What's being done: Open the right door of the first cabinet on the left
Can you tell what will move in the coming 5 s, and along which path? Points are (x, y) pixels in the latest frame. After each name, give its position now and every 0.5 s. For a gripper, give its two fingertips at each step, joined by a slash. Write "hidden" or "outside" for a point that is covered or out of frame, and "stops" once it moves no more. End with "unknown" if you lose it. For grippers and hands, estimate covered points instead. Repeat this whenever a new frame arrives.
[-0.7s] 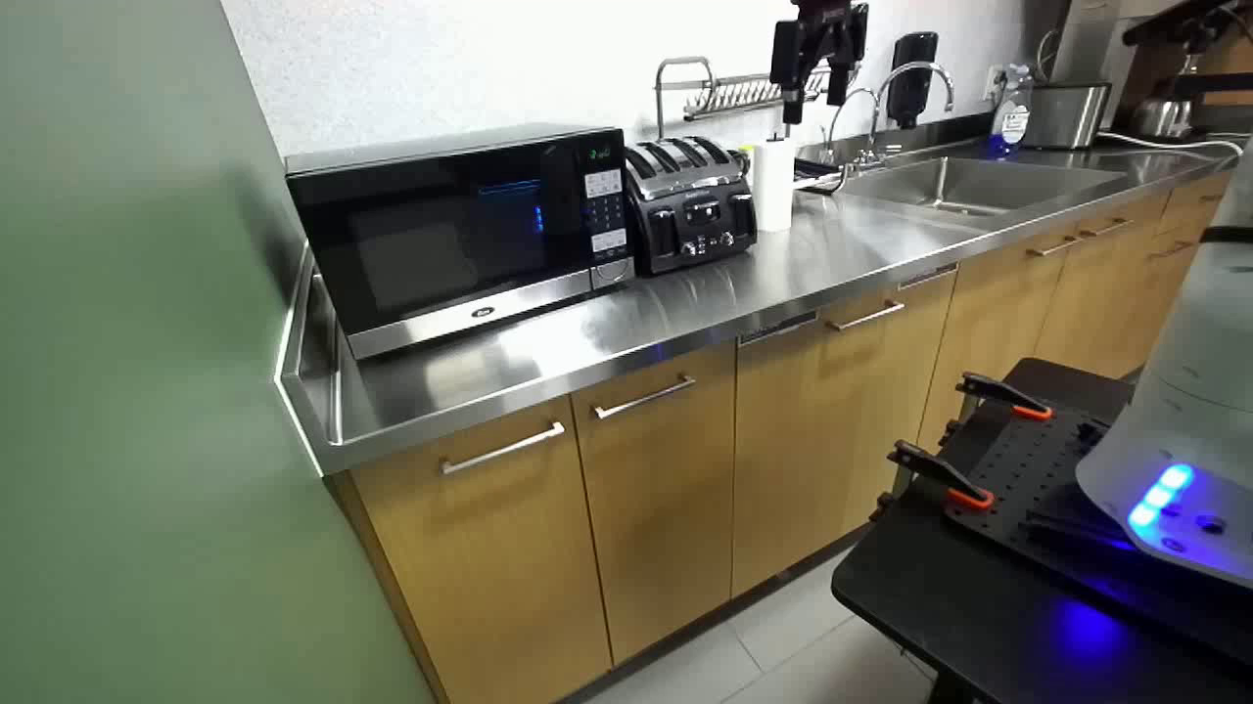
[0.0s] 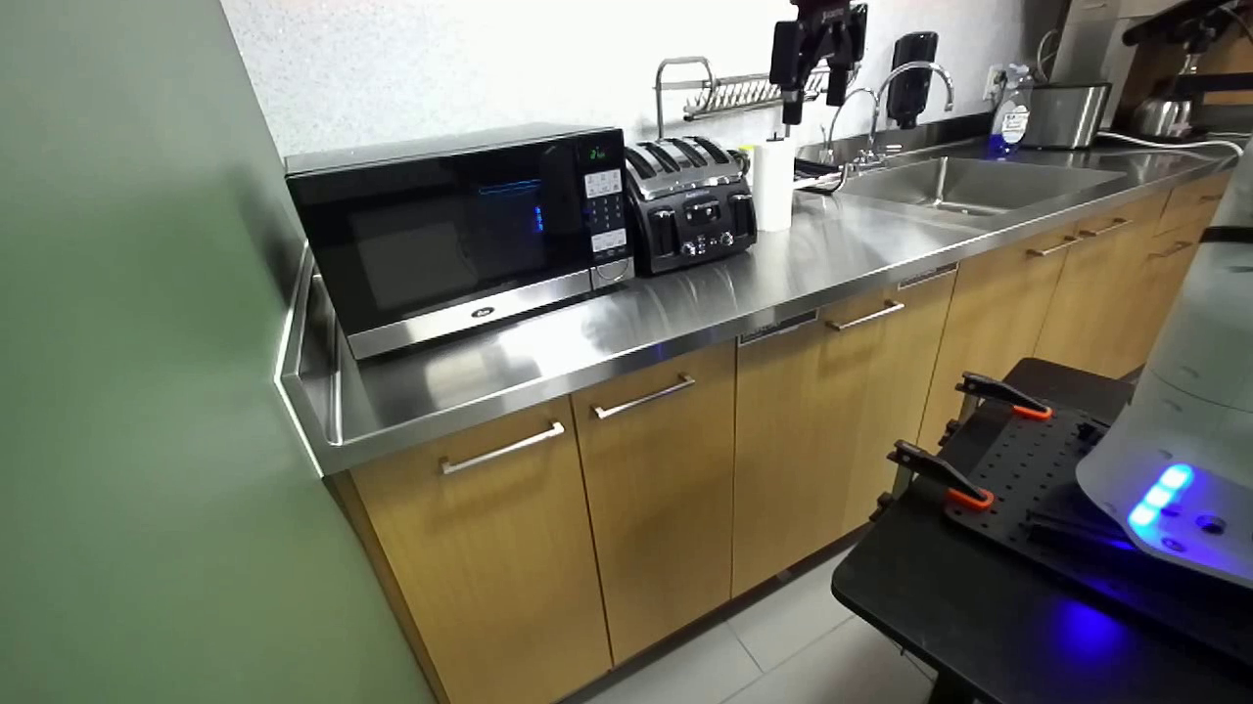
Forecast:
gripper: (831, 105)/(792, 122) (806, 145)/(775, 173) (768, 217)/(746, 260) (770, 224)/(749, 266) (750, 246)/(736, 312) (742, 309)/(730, 379) (737, 335)/(729, 404) (722, 328)/(724, 393) (677, 347)/(685, 405) (650, 365)/(661, 420) (640, 364)/(654, 416)

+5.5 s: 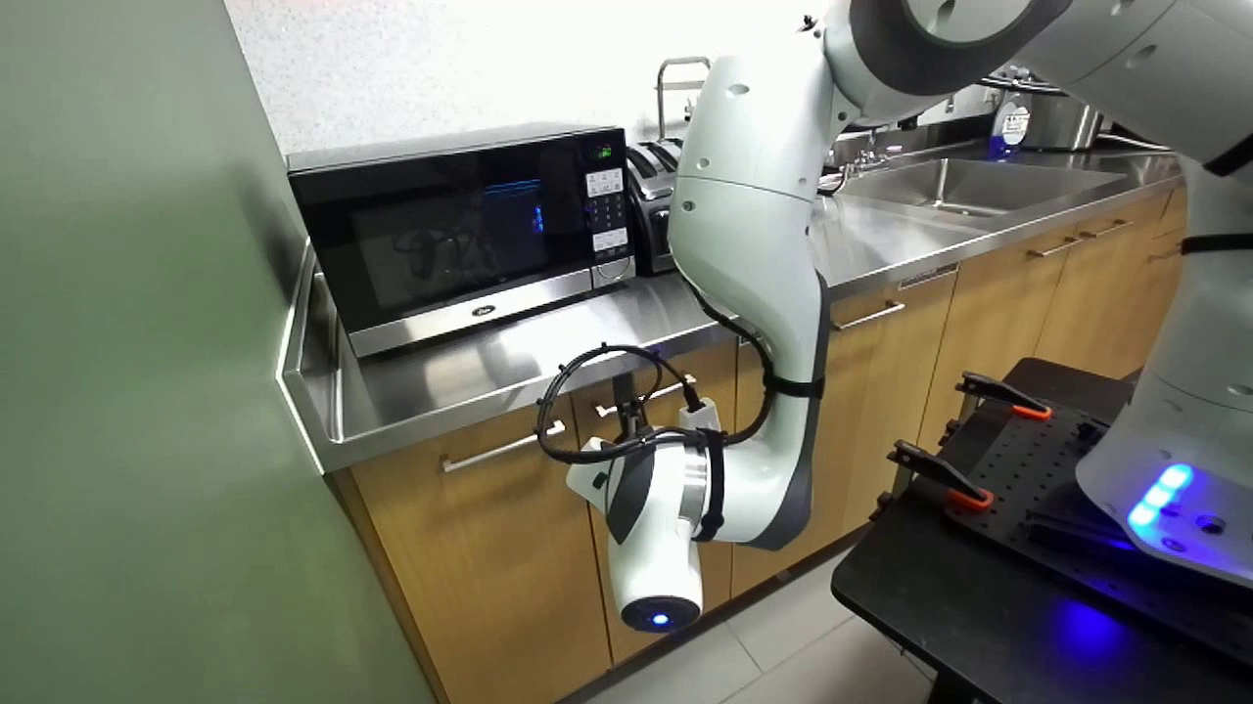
wooden cabinet door with metal handle: (664, 503) (664, 503) (664, 503) (664, 504) (679, 515) (697, 527) (731, 535) (743, 536) stops
gripper: (627, 379)/(642, 426) (618, 386)/(630, 422) (618, 396)/(621, 407) (620, 401)/(621, 407) (638, 414)/(639, 420) (696, 434)/(698, 441) (769, 424)/(775, 444) (852, 335)/(861, 401) (830, 241)/(818, 316) (771, 211)/(745, 277) (767, 211)/(740, 277)

